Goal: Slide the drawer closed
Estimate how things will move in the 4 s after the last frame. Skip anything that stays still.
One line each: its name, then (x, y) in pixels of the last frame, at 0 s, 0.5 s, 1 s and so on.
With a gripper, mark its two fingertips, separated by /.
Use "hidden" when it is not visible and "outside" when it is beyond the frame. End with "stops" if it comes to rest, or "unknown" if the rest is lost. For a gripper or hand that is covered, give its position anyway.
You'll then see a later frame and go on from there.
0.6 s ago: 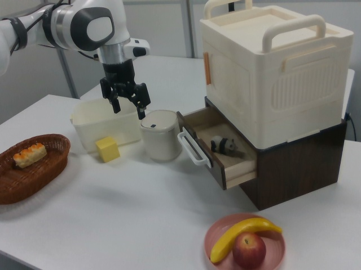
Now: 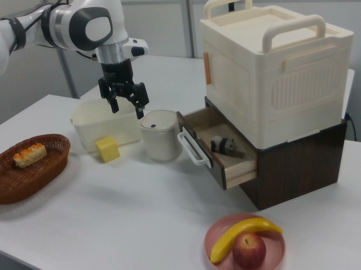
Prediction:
dark wooden drawer with white handle: (217, 147) (217, 147) (217, 147) (220, 147) (223, 145) (227, 144) (235, 141) (239, 139) (239, 139)
toy panda: (223, 145) (223, 145) (223, 145) (226, 144) (230, 143) (233, 142) hidden hidden hidden
black robot gripper: (116, 111)/(140, 118) (122, 115)/(138, 119) (129, 118)/(136, 120) (145, 126)/(148, 127) (166, 137)/(169, 138) (187, 148)/(190, 148) (208, 148)/(211, 149) (190, 136)/(196, 138) (149, 119)/(160, 122)

